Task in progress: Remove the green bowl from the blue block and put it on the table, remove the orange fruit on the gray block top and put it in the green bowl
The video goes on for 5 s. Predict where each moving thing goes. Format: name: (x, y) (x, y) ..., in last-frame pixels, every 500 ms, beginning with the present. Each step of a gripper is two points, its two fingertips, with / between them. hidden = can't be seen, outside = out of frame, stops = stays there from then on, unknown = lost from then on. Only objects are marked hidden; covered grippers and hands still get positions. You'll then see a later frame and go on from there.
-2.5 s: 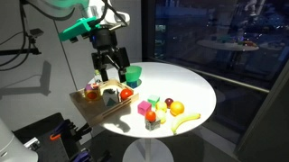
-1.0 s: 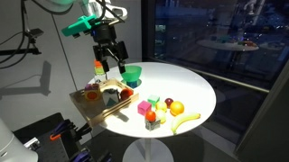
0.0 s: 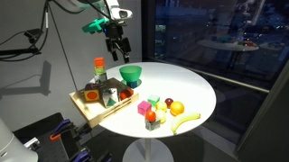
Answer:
green bowl: (131, 73) (131, 73) (131, 73) (131, 73) (131, 73) (131, 73) (130, 73) (130, 73) (134, 73) (139, 74) (141, 78)
gripper: (127, 63)/(117, 61) (132, 65)/(122, 63) (134, 67)/(126, 65) (134, 68)/(126, 66) (135, 72)/(127, 70) (137, 74)/(129, 72) (136, 77)/(133, 75) (135, 73)/(135, 73) (139, 72)/(139, 72) (144, 74)/(144, 74) (147, 78)/(147, 78)

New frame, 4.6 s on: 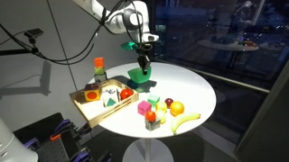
green bowl: (140, 75) (142, 79) (143, 84) (144, 87) stops
gripper: (145, 75)/(145, 75) (147, 79)/(146, 79) (145, 84)/(144, 84) (146, 85)/(142, 82) (145, 78)/(139, 74) (137, 70)/(130, 68) (129, 64)/(120, 63) (126, 62)/(115, 61) (128, 64)/(117, 63) (134, 68)/(123, 66) (142, 78)/(131, 74)

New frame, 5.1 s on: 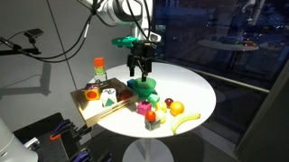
small red-orange fruit: (150, 116) (150, 116) (150, 116) (150, 116) (150, 116) (150, 116) (150, 116) (150, 117) (149, 109) (146, 97) (144, 86)
gripper: (143, 82)/(132, 77) (152, 96)/(141, 90) (155, 106)/(143, 97) (154, 106)/(143, 98) (155, 108)/(144, 99) (156, 114)/(145, 105) (155, 119)/(144, 109) (153, 120)/(147, 115) (152, 116)/(146, 112) (148, 100)/(142, 97) (147, 86)/(141, 84)

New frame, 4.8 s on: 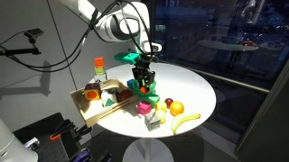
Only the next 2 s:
small red-orange fruit: (144, 90) (144, 80) (145, 82) (145, 88) (146, 87)
gripper: (147, 92)/(142, 89) (147, 81)/(142, 79) (148, 81)/(143, 79) (147, 83)/(139, 79) (137, 82)/(128, 77)

